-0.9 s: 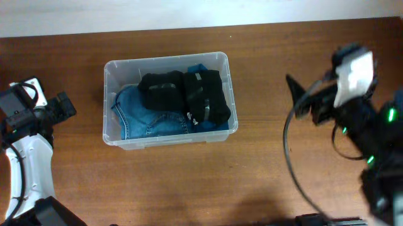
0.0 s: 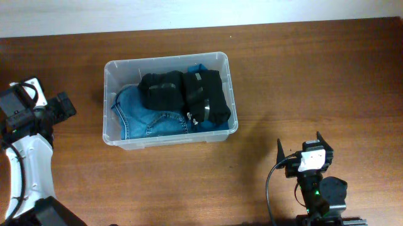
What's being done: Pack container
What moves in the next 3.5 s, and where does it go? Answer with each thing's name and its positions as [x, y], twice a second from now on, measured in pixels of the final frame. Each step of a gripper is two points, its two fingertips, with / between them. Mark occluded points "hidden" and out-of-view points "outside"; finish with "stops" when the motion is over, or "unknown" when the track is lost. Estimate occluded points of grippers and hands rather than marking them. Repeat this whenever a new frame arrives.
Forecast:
left gripper: [18, 102]/[63, 92] [18, 102]/[63, 92] [27, 95]/[76, 89] [42, 94]/[94, 91] [74, 119]/[119, 119] [94, 139]/[134, 140] [101, 143]/[139, 145] [101, 143]/[139, 145]

